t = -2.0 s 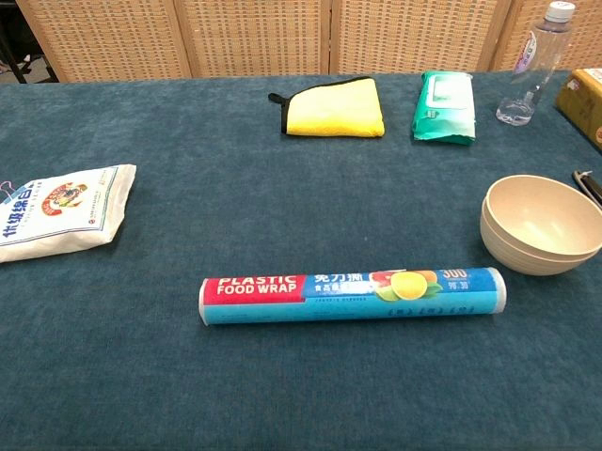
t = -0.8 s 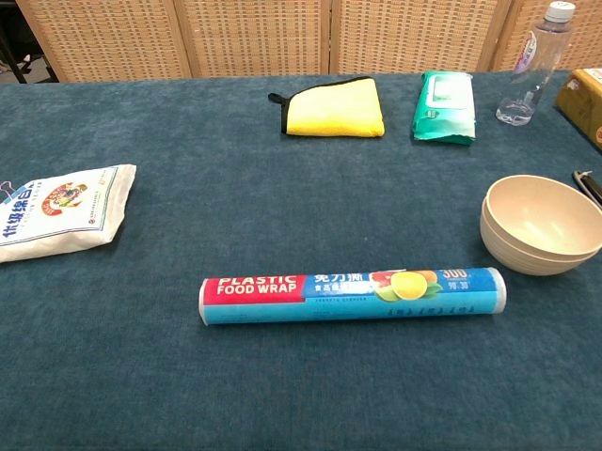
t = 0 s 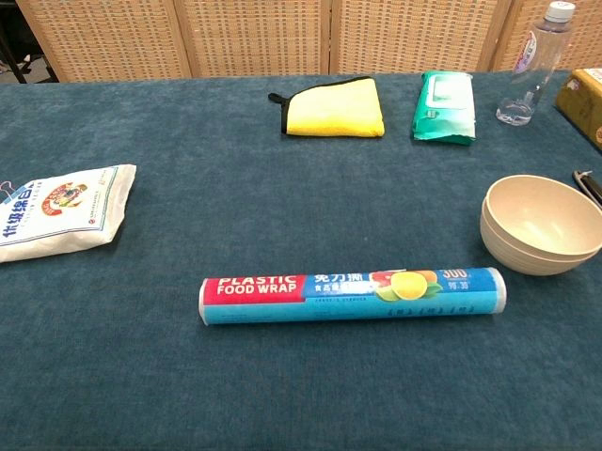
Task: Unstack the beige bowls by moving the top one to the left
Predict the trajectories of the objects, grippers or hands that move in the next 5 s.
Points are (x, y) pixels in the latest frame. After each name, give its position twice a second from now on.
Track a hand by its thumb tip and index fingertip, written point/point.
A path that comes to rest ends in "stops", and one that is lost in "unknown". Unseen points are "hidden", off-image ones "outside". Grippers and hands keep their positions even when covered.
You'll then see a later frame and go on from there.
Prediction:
five-fingered robot hand: outside outside outside (594, 284)/(591, 246) (590, 256)/(584, 242) (596, 246)/(586, 244) (592, 253)/(579, 243) (579, 258)/(565, 244) (576, 260)/(558, 244) stops

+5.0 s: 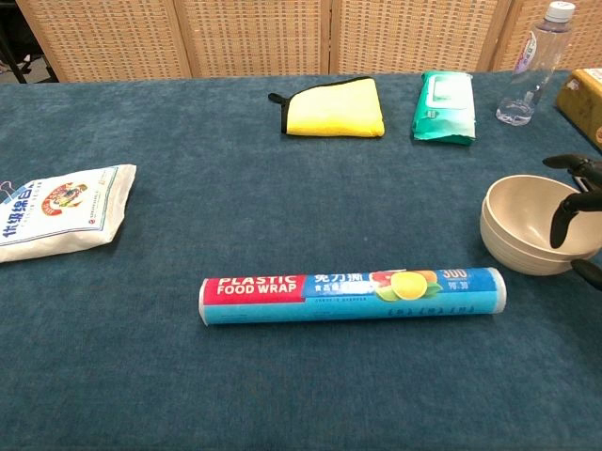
five-fingered robot hand: (574, 263)/(555, 246) (571, 266)/(553, 248) (571, 257)/(554, 247) (575, 259)/(557, 248) (577, 264)/(560, 250) (577, 272)/(565, 251) (577, 273)/(570, 252) (577, 269)/(572, 253) (579, 262)/(573, 254) (581, 247)/(573, 240) (583, 227)/(576, 221)

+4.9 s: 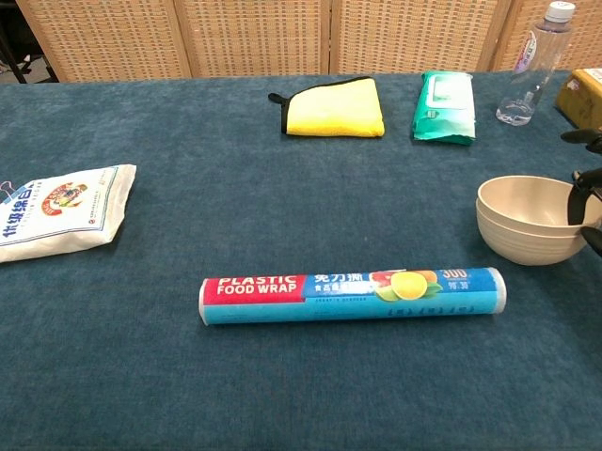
beige bowl: (538, 214) (537, 214) (538, 203) (514, 173) (475, 160) (432, 172) (402, 194) (389, 202) stops
beige bowl: (535, 225) (535, 225) (536, 225) (542, 230) (545, 233) stops
five-fingered robot hand: (582, 230)/(575, 225) (588, 215)/(580, 209) (585, 190)/(577, 183) (558, 161)/(550, 153) (516, 156)/(510, 146) (469, 177)/(465, 164) (431, 204)/(428, 192) (418, 224)/(415, 212) (435, 228)/(422, 179) (467, 202)/(445, 107) (572, 173)/(560, 58)

